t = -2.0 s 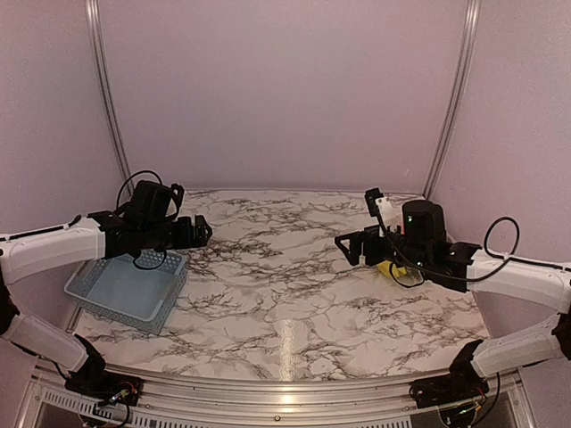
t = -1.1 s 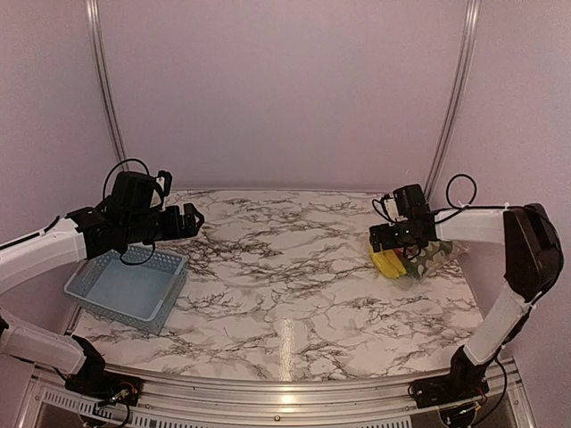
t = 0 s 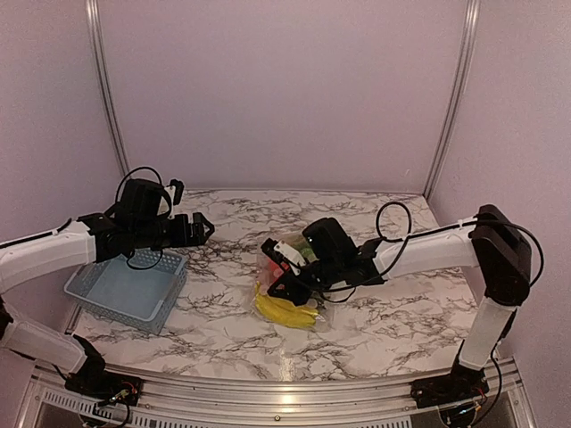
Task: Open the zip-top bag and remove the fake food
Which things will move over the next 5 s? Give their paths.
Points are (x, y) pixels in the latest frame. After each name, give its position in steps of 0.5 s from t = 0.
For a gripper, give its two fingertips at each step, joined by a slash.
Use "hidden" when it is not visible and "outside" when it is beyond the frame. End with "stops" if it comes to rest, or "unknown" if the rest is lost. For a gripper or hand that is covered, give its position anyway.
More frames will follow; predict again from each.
clear zip-top bag: (293, 283) (290, 284) (290, 284) (291, 282) (288, 267) (280, 230) (267, 253) (266, 261) stops
green and orange mango: (287, 244) (283, 249) (283, 249) (280, 248) (270, 239) (252, 220) (246, 255) (245, 267) (241, 270) (233, 268) (233, 269)
small green striped watermelon: (305, 257) (300, 264) (300, 264) (299, 262) (296, 253) (289, 234) (287, 260) (286, 267) (282, 267) (276, 266) (276, 266)
fake orange: (276, 259) (270, 264) (270, 264) (270, 264) (267, 259) (264, 244) (265, 271) (265, 282) (262, 284) (253, 284) (253, 285)
red fake apple: (283, 279) (283, 286) (283, 286) (283, 286) (283, 278) (284, 260) (287, 280) (286, 287) (285, 288) (279, 290) (279, 290)
yellow fake bananas: (285, 310) (282, 315) (282, 315) (285, 314) (288, 302) (292, 273) hidden hidden hidden hidden hidden
dark green fake vegetable: (312, 287) (311, 293) (311, 293) (312, 291) (312, 280) (315, 255) (313, 267) (314, 271) (309, 269) stops
robot's left gripper: (183, 233)/(214, 229) (195, 239)/(224, 236) (195, 239)/(224, 235) (194, 238)/(223, 234) (192, 232)/(221, 229) (175, 193)/(201, 193) (197, 199)/(215, 217) (241, 231)/(247, 245) (238, 235)/(239, 236) (234, 230)/(234, 231) (234, 229)/(235, 232)
robot's right gripper: (272, 291)/(273, 290) (306, 230)/(324, 223) (326, 237)/(346, 243) (318, 239)/(325, 243) (304, 215)/(304, 215) (282, 188)/(282, 187) (270, 235)/(270, 234) (269, 242)/(269, 240) (271, 252)/(272, 228) (265, 224)/(267, 205) (264, 218)/(264, 218)

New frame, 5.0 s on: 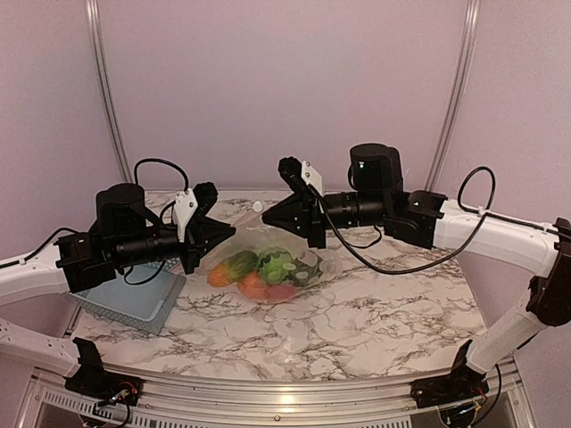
clear zip-top bag: (265, 259) (265, 259) (265, 259) (265, 260) (271, 253) (283, 246) (289, 247) (296, 259) (293, 272) stops
green and orange mango: (233, 268) (233, 272) (233, 273) (234, 274) (241, 269) (252, 257) (264, 253) (273, 257) (274, 272) stops
small green striped watermelon: (276, 266) (275, 266) (275, 266) (276, 266) (284, 263) (296, 261) (308, 261) (319, 275) (310, 298) stops
fake orange: (253, 284) (254, 286) (254, 287) (255, 288) (260, 285) (264, 280) (272, 277) (274, 278) hidden hidden hidden
red fake apple: (279, 290) (280, 291) (280, 291) (281, 292) (285, 290) (288, 291) (294, 291) (294, 294) (286, 299) stops
dark green fake vegetable: (305, 268) (304, 267) (304, 267) (305, 267) (310, 267) (318, 275) (326, 279) (325, 296) (319, 313) stops
robot's left gripper: (234, 230)/(234, 231) (241, 206)/(251, 228) (259, 207)/(263, 216) (256, 211)/(258, 214) (241, 222)/(243, 225) (225, 222)/(227, 224) (216, 219)/(219, 221) (226, 216)/(228, 219) (235, 216)/(237, 219) (240, 216)/(241, 219) (237, 209)/(242, 219)
robot's right gripper: (264, 219)/(264, 217) (264, 217)/(264, 217) (264, 217)/(264, 217) (266, 217)/(266, 217) (291, 204)/(291, 204) (323, 197)/(323, 197) (343, 197)/(343, 197) (337, 198)/(346, 174) (305, 198)/(313, 178) (292, 227)/(300, 213) (295, 229)/(295, 229)

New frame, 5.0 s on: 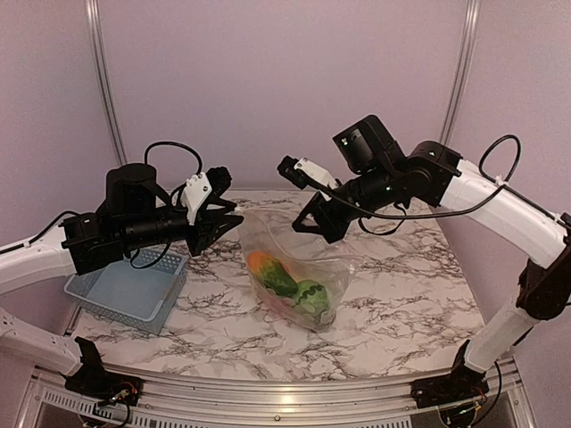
clear zip-top bag: (296, 269) (348, 214) (358, 219) (341, 241) (328, 244) (321, 248) (314, 255) (307, 257) (304, 260) stops
green and orange mango: (272, 274) (321, 226) (342, 224) (320, 245) (308, 246) (300, 249) (292, 256) (286, 260) (285, 263) (284, 266) (282, 267)
small green striped watermelon: (310, 297) (350, 244) (372, 244) (350, 261) (335, 262) (328, 264) (323, 266) (317, 270) (315, 271) (313, 272) (311, 273)
fake orange: hidden hidden (354, 213) (336, 232) (322, 233) (316, 237) (312, 245) (303, 247) (300, 247) stops
red fake apple: (284, 301) (330, 247) hidden (356, 240) (343, 242) (337, 245) (333, 248) (327, 250) (325, 250) stops
yellow fake bananas: hidden hidden (372, 220) (367, 235) (356, 236) (352, 238) (352, 243) (342, 243) (336, 241) (332, 240) (327, 240)
dark green fake vegetable: (319, 312) (356, 253) (388, 247) (376, 259) (363, 262) (356, 263) (353, 264) (346, 265) (344, 267) stops
robot's left gripper: (235, 207)/(242, 219) (203, 177)/(235, 196) (199, 196)/(232, 198) (231, 238)/(254, 235) (261, 256)/(276, 250) (280, 247)/(280, 247) (251, 262)/(252, 262) (229, 245)/(239, 242) (258, 258)/(266, 255) (258, 263)/(270, 258) (259, 264)/(274, 257)
robot's right gripper: (296, 226)/(296, 226) (355, 167)/(355, 167) (351, 186)/(351, 186) (298, 211)/(298, 211) (281, 214)/(281, 214) (284, 214)/(284, 214) (294, 230)/(294, 230) (278, 227)/(278, 227) (267, 225)/(267, 225) (311, 199)/(321, 202) (331, 231)/(343, 233)

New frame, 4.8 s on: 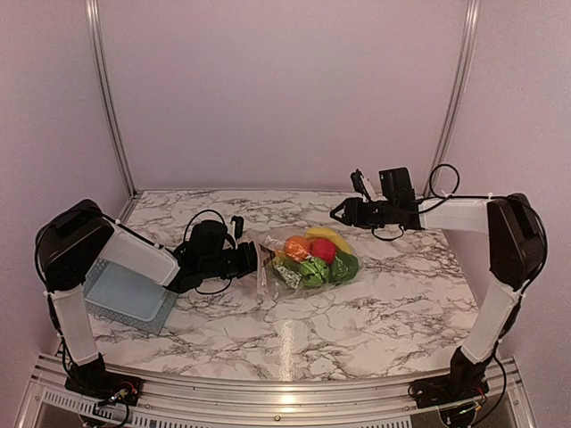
green and orange mango: (284, 267) (278, 267) (271, 267) (270, 266) (260, 266) (243, 263) (217, 258) (162, 254) (157, 274) (159, 267) (163, 263)
small green striped watermelon: (312, 272) (307, 276) (300, 282) (294, 282) stops
red fake apple: (323, 251) (317, 256) (317, 263) (315, 267) stops
yellow fake bananas: (329, 240) (321, 241) (324, 247) (325, 252) (327, 255) stops
dark green fake vegetable: (344, 267) (336, 271) (334, 279) (329, 286) (327, 288) (330, 287) stops
light blue plastic basket: (128, 288) (128, 288) (128, 288) (128, 288) (128, 288) (128, 288) (128, 288) (128, 288) (128, 288) (131, 275) (132, 271)
robot's left gripper: (259, 261)/(273, 254) (260, 264)/(276, 257) (257, 268)/(274, 261) (262, 267)/(280, 260) (255, 265)/(272, 261) (240, 261)/(257, 258) (216, 257)/(234, 254) (152, 249)/(171, 243) (140, 279)/(158, 272) (149, 268)/(166, 260) (157, 259)/(173, 251)
robot's right gripper: (332, 215)/(343, 217) (332, 239)/(336, 240) (336, 243)/(336, 243) (331, 256)/(331, 256) (333, 258)/(333, 258) (352, 253)/(352, 253) stops

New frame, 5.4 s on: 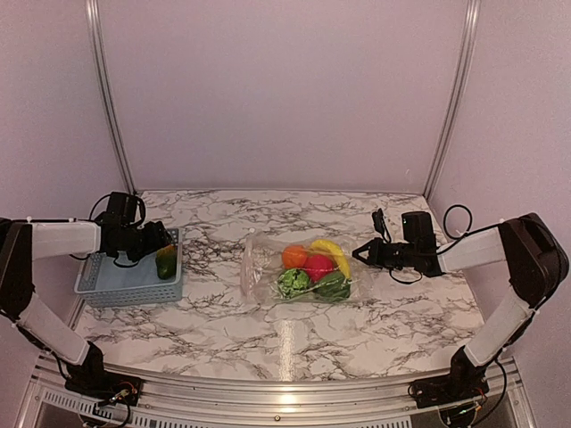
clear zip-top bag: (305, 269) (305, 269) (306, 270) (310, 273) (316, 276) (321, 279) (317, 280) stops
small green striped watermelon: (294, 283) (294, 283) (294, 283) (295, 284) (300, 287) (301, 288) (275, 277) (217, 248) (158, 241) (140, 258) (144, 263)
robot's left gripper: (149, 249)/(171, 238) (186, 240)/(199, 235) (235, 263)/(246, 260) (270, 274)/(280, 272) (281, 282)/(296, 281) (289, 287)/(311, 294) (265, 286)/(287, 291) (222, 256)/(244, 256) (139, 249)/(160, 235) (131, 270)/(151, 254) (131, 262)/(154, 243)
robot's right gripper: (354, 254)/(354, 254) (354, 254)/(354, 254) (354, 257)/(354, 257) (354, 262)/(354, 262) stops

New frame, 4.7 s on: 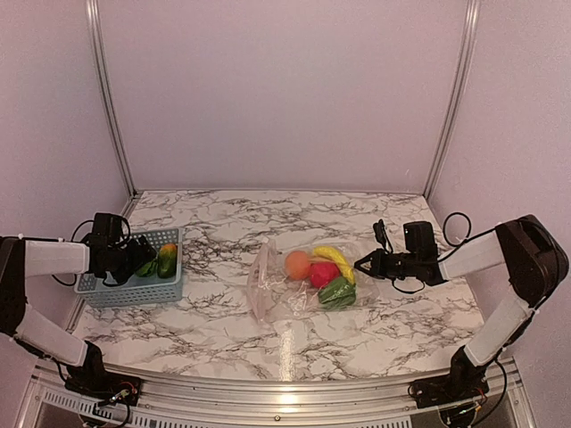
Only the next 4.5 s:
fake orange: (298, 265) (298, 265) (298, 265) (298, 265) (295, 266) (294, 261) (291, 261) (288, 262) (273, 266) (256, 267)
red fake apple: (324, 274) (324, 274) (324, 274) (324, 274) (320, 276) (314, 273) (313, 271) (312, 268) (312, 272) (313, 275)
dark green fake vegetable: (337, 292) (337, 292) (337, 292) (337, 293) (331, 296) (324, 295) (320, 293) (318, 290) (319, 294) (321, 296)
robot's left gripper: (132, 271)/(155, 252) (132, 247)/(155, 228) (197, 253)/(210, 248) (246, 269)/(255, 268) (272, 270)/(281, 268) (278, 267)/(295, 262) (282, 259)/(304, 253) (280, 261)/(298, 256) (263, 273)/(280, 271) (247, 276)/(264, 276)
robot's right gripper: (356, 265)/(356, 265) (356, 265)/(356, 265) (355, 265)/(355, 265) (354, 266)/(354, 266) (346, 274)/(346, 274) (341, 274)/(341, 274) (339, 274)/(339, 274) (344, 271)/(344, 271) (350, 269)/(350, 269) (352, 269)/(352, 269)

